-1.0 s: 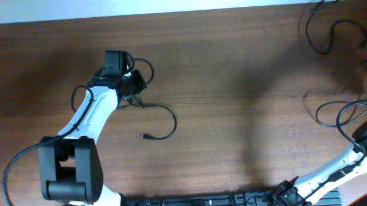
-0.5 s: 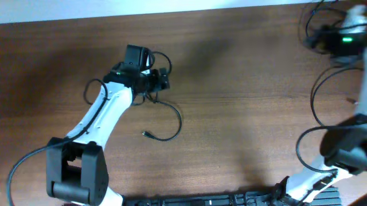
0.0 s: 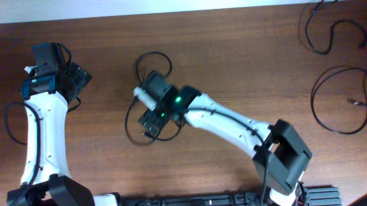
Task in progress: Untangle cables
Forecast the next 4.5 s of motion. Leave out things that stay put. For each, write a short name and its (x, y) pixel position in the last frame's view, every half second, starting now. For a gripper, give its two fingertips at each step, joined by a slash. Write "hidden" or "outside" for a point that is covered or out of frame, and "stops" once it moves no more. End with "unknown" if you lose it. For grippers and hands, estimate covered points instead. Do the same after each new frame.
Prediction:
coiled black cable with two plugs: (154, 99) (166, 98) (260, 36) (266, 47) (268, 51) stops
robot's left gripper: (62, 102)/(82, 78) (62, 102)/(82, 78) (62, 102)/(82, 78) (62, 102)/(82, 78) (62, 102)/(82, 78) (62, 102)/(82, 78) (62, 102)/(82, 78) (62, 102)/(82, 78) (58, 96)/(80, 70) (78, 127)/(106, 115)
robot's right gripper: (145, 123)/(161, 102) (174, 103)/(174, 103) (265, 21)/(265, 21) (266, 41)/(293, 34) (295, 109)/(339, 100) (280, 122)/(322, 112) (262, 110)/(295, 104) (262, 111)/(292, 109) stops

